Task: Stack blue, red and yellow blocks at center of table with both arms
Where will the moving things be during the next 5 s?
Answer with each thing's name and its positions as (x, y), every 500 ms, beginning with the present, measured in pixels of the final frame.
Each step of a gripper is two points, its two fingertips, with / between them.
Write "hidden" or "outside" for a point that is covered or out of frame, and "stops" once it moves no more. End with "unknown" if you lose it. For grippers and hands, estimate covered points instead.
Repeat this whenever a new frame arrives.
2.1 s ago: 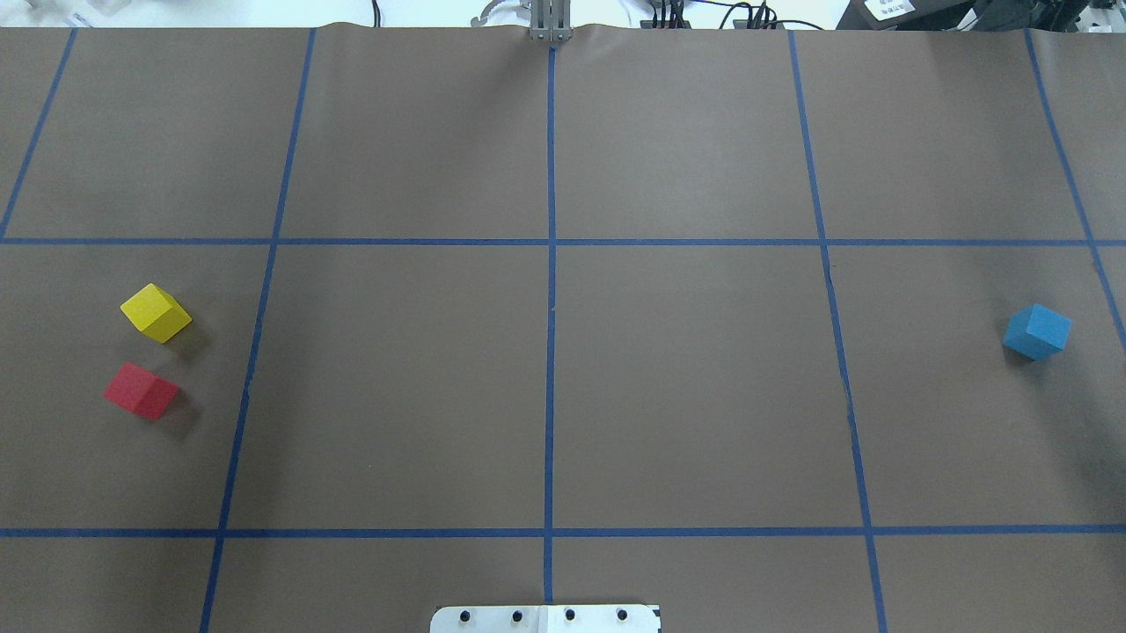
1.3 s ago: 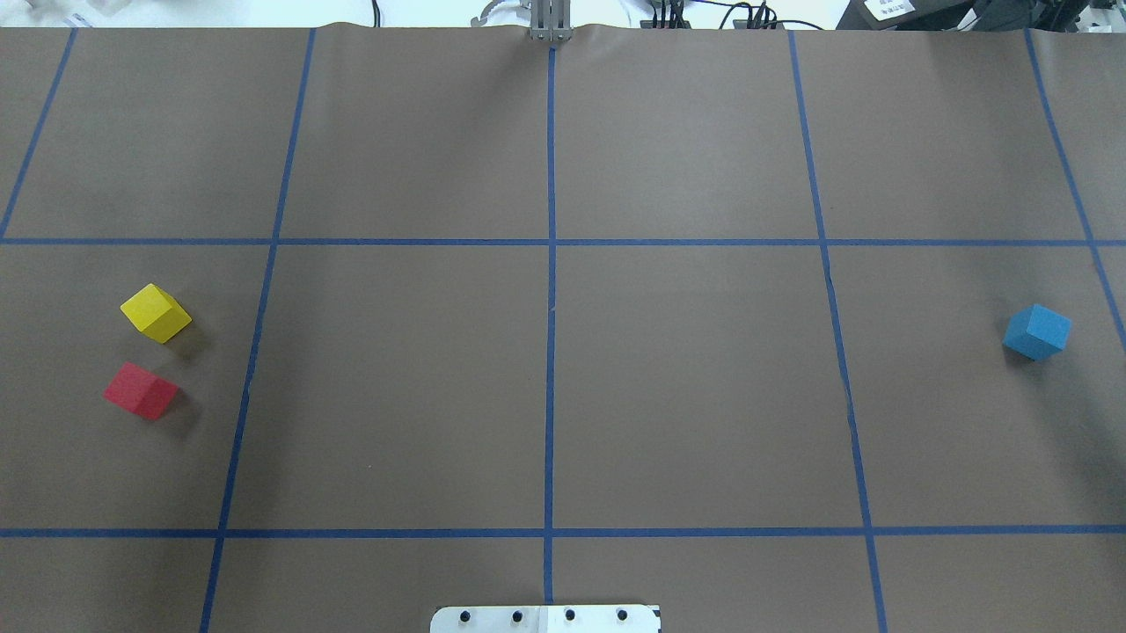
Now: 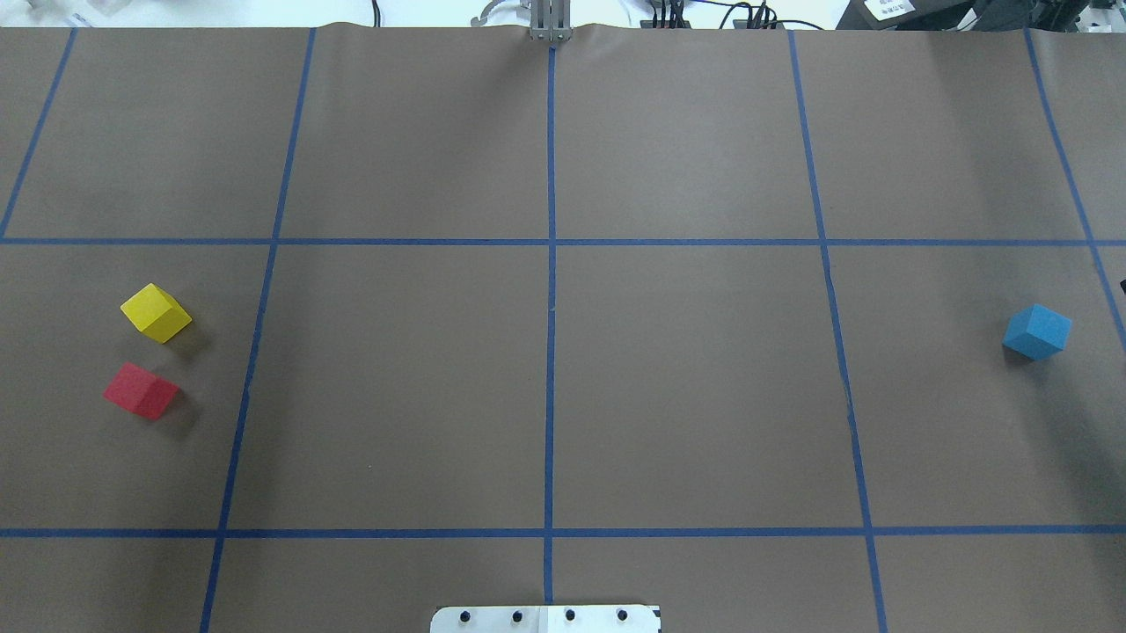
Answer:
blue block: (1036, 332) (1036, 332) (1036, 332) (1035, 332) (934, 305) (806, 269) (693, 265) (589, 278) (560, 286) (554, 290) (551, 291)
robot's right gripper: outside (1039, 296)/(1104, 309) (1010, 310)/(1073, 327) (1006, 322)/(1062, 337) (984, 305)/(1022, 316) (812, 246)/(851, 256) (603, 266)/(642, 271) (550, 281)/(587, 283) (545, 286)/(582, 289) (537, 292)/(573, 294) (533, 292)/(570, 294)

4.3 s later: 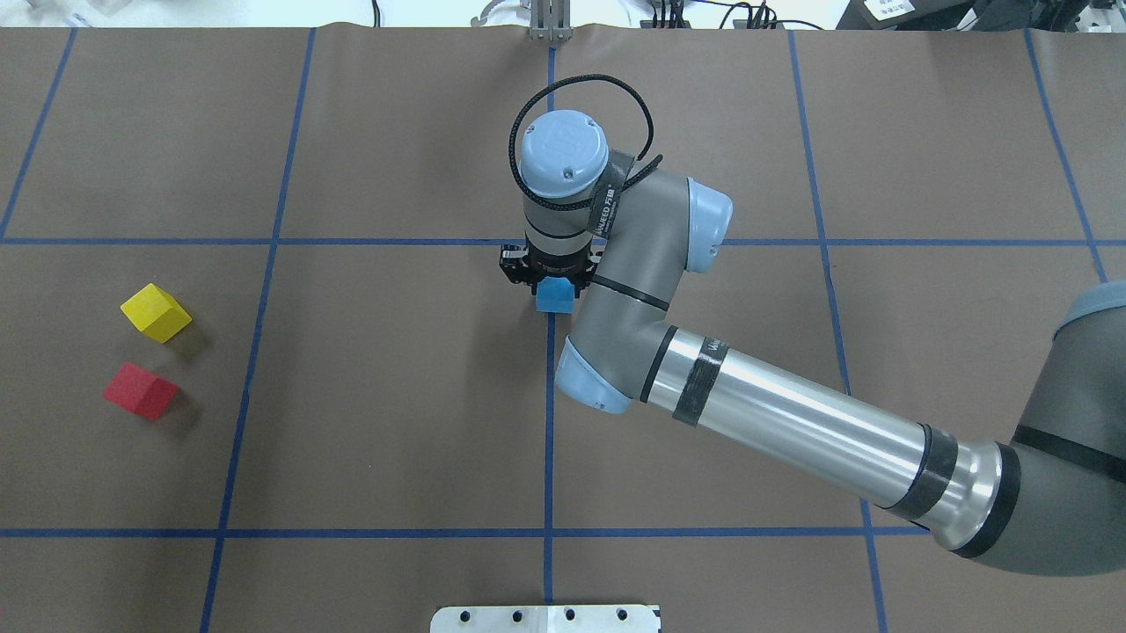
red block: (141, 390) (141, 390) (141, 390) (141, 390) (141, 390) (141, 390) (141, 390) (141, 390) (143, 392) (146, 394) (170, 400)
robot's left gripper: outside outside outside outside outside (43, 345)/(101, 371) (111, 375)/(165, 402) (110, 374)/(164, 402) (114, 377)/(167, 406) (119, 381)/(168, 407) (151, 396)/(181, 411)
robot's right gripper: (540, 291)/(576, 293) (537, 293)/(572, 295) (521, 289)/(577, 292) (517, 267)/(581, 270) (636, 257)/(703, 266) (745, 274)/(813, 280) (785, 290)/(852, 290) stops

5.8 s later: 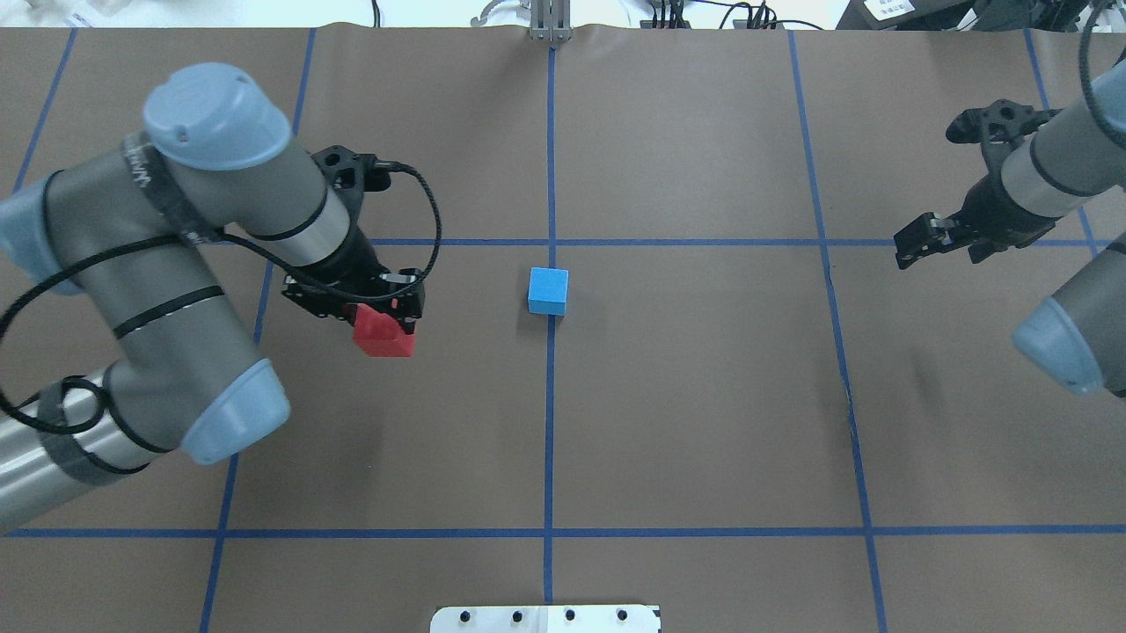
red block: (384, 329) (485, 296) (547, 276) (547, 276) (548, 274) (549, 270) (548, 269) (547, 270) stops
robot's left gripper: (363, 329)/(405, 330) (500, 286)/(541, 286) (535, 273)/(574, 274) stops
robot's right gripper: (898, 264)/(965, 258) (1015, 261)/(1081, 252) (1035, 264)/(1100, 255) stops

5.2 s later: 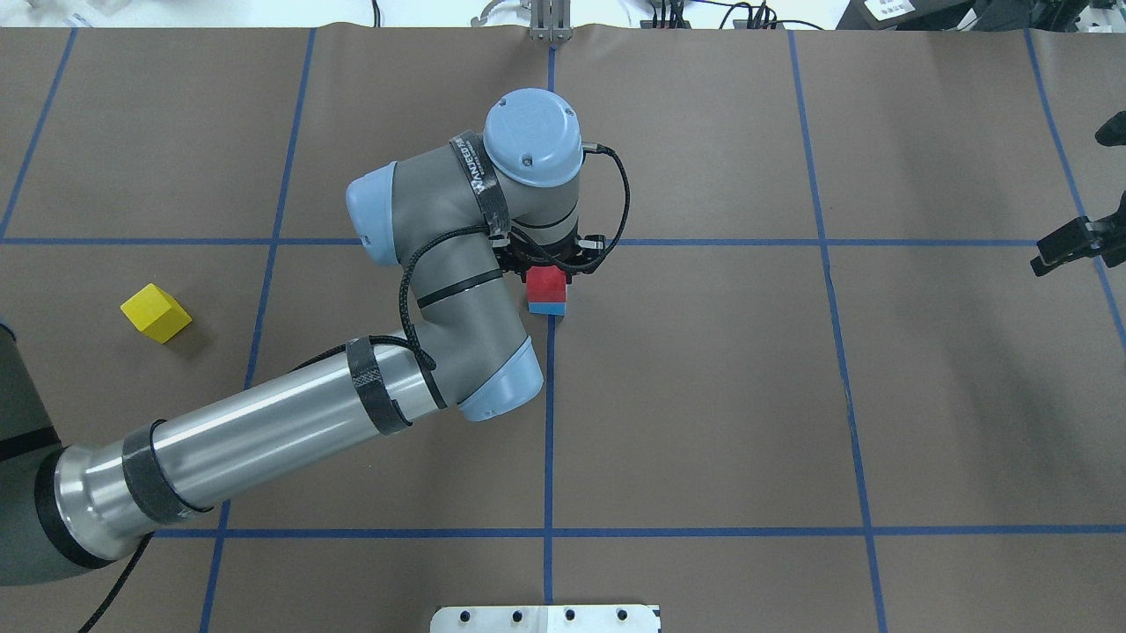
robot's left gripper: (531, 278)/(569, 279) (532, 282)/(570, 284) (533, 283)/(571, 285) (534, 283)/(572, 285) (534, 282)/(572, 284) (528, 282)/(575, 285) (523, 274)/(589, 278) (456, 274)/(527, 282) (281, 292)/(350, 308) (149, 284)/(202, 315) (141, 292)/(185, 328)

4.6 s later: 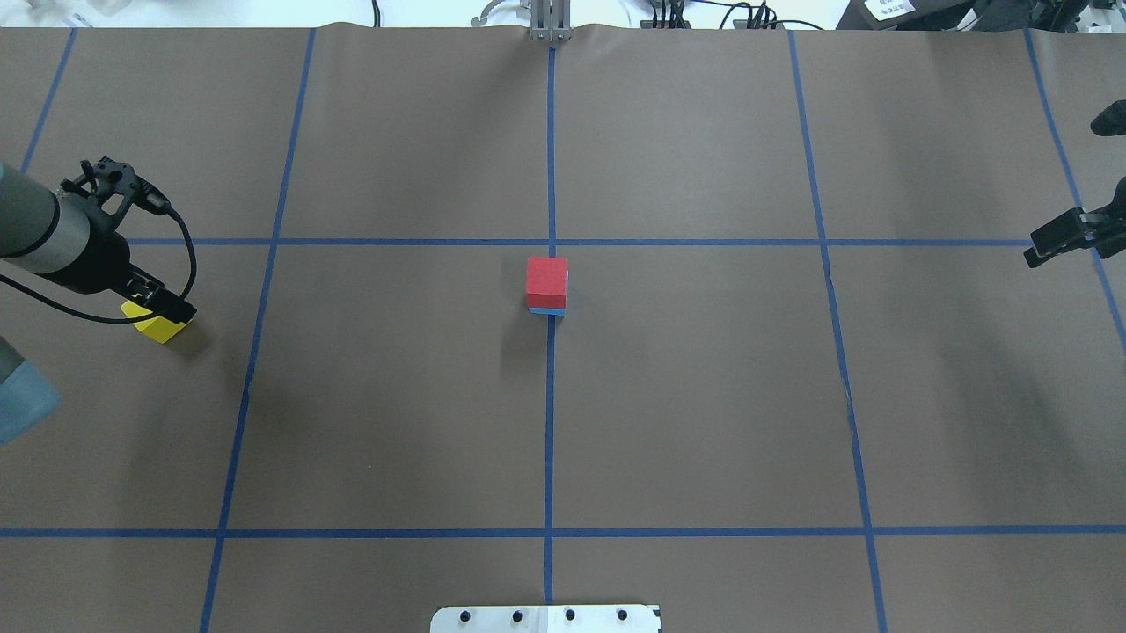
yellow block: (155, 313) (155, 313) (155, 313) (156, 313) (162, 311) (301, 258) (469, 258) (532, 263) (536, 261) (543, 258) (545, 257)
robot's left gripper: (146, 284)/(197, 317) (141, 293)/(184, 328) (137, 293)/(178, 330) (141, 292)/(181, 328) (161, 297)/(186, 317) (284, 242)/(320, 255) (455, 252)/(497, 256) (523, 252)/(565, 255) stops

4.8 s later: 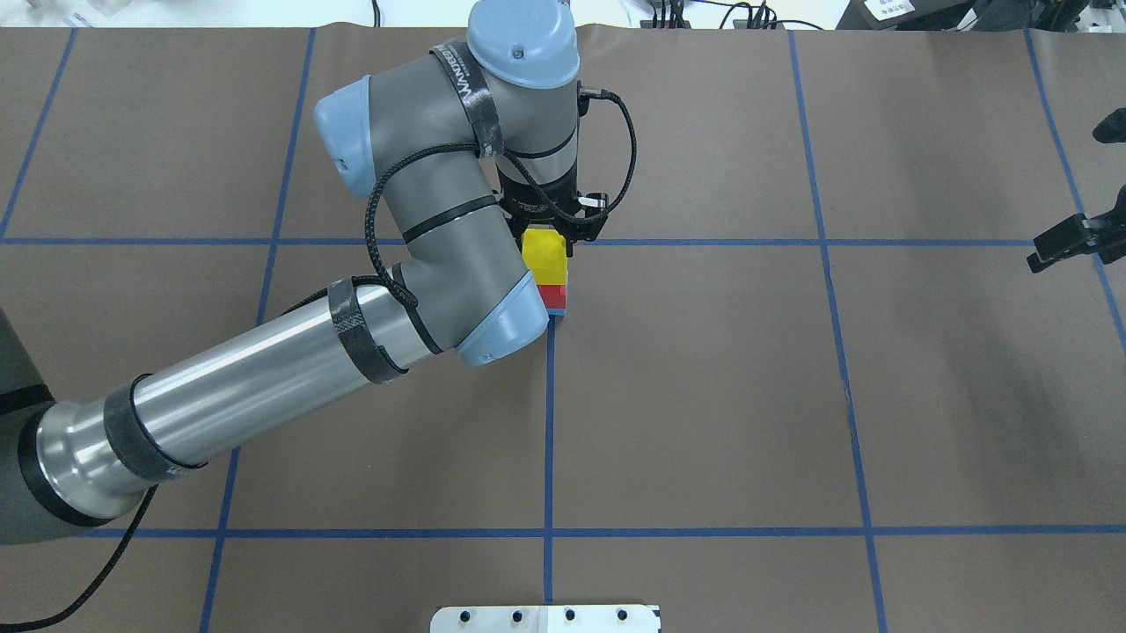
robot's left gripper: (527, 250)/(569, 253) (525, 251)/(567, 253) (526, 252)/(567, 252) (527, 252)/(568, 252) (527, 253)/(568, 253) (527, 256)/(571, 256) (512, 250)/(584, 250) (367, 265)/(443, 275) (102, 253)/(170, 280) outside outside
robot's right gripper: (1034, 266)/(1100, 257) (1034, 266)/(1100, 257) (1034, 266)/(1100, 257) (1034, 265)/(1099, 257) (1033, 264)/(1098, 256) (1032, 263)/(1097, 254) (1030, 263)/(1095, 255) (1030, 262)/(1095, 254) (1041, 252)/(1107, 243) (1081, 207)/outside (1101, 192)/outside

